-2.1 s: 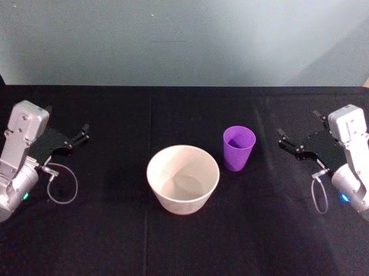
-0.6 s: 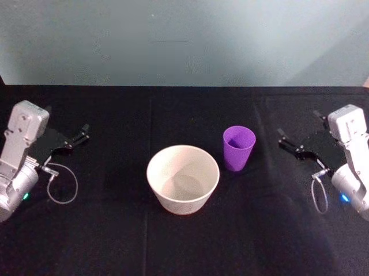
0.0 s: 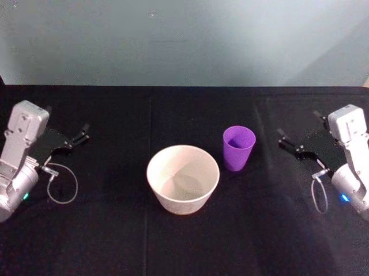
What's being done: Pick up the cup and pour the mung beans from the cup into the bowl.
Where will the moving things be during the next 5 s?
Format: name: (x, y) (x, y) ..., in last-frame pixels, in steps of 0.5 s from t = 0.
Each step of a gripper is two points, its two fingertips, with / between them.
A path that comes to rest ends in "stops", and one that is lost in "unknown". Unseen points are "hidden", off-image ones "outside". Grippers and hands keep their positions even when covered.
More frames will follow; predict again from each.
purple cup: (238, 148) (238, 148) (238, 148) (238, 148) (238, 148) (238, 148) (238, 148) (239, 146) (240, 144) (244, 135) (247, 130)
robot's right gripper: (281, 134)/(314, 116) (281, 134)/(314, 116) (279, 145)/(312, 125) (265, 167)/(297, 146) (241, 169)/(271, 149) (229, 161)/(259, 145) (223, 155)/(253, 140) (223, 152)/(251, 138) (227, 148)/(249, 137) (231, 139)/(254, 126) (236, 131)/(260, 117)

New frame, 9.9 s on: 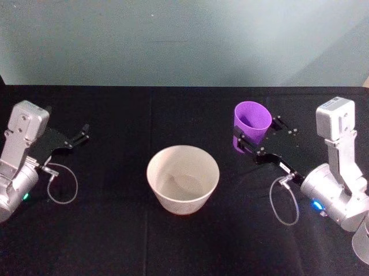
purple cup: (250, 126) (243, 122) (232, 127) (221, 133) (209, 138) (208, 140) (206, 142) (204, 144) stops
mung beans: hidden (246, 129) hidden hidden hidden hidden hidden (197, 152) (193, 154) (192, 155) (191, 161)
robot's right gripper: (236, 132)/(260, 118) (231, 132)/(254, 114) (218, 140)/(236, 115) (209, 147)/(220, 119) (206, 151)/(210, 124) (201, 154)/(201, 127) (202, 154)/(199, 129) (201, 157)/(196, 133) (200, 157)/(193, 134) stops

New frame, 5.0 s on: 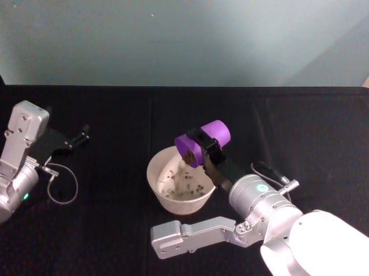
purple cup: (202, 143) (202, 143) (205, 144) (206, 146) (206, 147) (205, 147) (204, 146) (203, 147) (202, 147) (201, 149) (208, 138)
mung beans: (191, 161) (188, 170) (186, 176) (184, 180) (183, 183) (183, 184) (182, 186) stops
robot's right gripper: (201, 157)/(192, 134) (201, 156)/(191, 133) (203, 158)/(194, 135) (205, 160)/(195, 138) (205, 160)/(195, 138) (205, 160)/(194, 138) (205, 158)/(193, 138) (204, 159)/(189, 141) (206, 159)/(186, 145) (206, 161)/(184, 149) (206, 155)/(187, 139)

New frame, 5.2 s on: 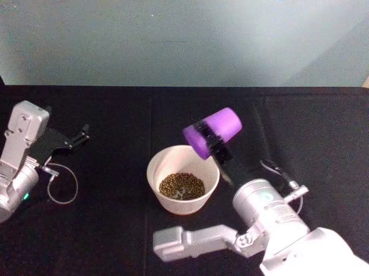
purple cup: (212, 132) (235, 120) (248, 117) (249, 117) (250, 118) (250, 122) (249, 132) (245, 135) (241, 141) (240, 144) (239, 147)
robot's right gripper: (211, 146)/(199, 125) (231, 132)/(238, 106) (240, 130)/(260, 106) (238, 126)/(262, 107) (238, 127)/(261, 107) (239, 130)/(263, 112) (236, 137)/(258, 124) (232, 139)/(253, 128) (228, 144)/(249, 133) (225, 149)/(254, 134) (231, 131)/(263, 117)

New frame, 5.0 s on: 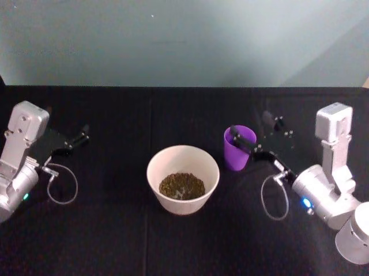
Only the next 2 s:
robot's right gripper: (231, 131)/(263, 117) (270, 109)/(306, 98) (274, 132)/(306, 121) stops

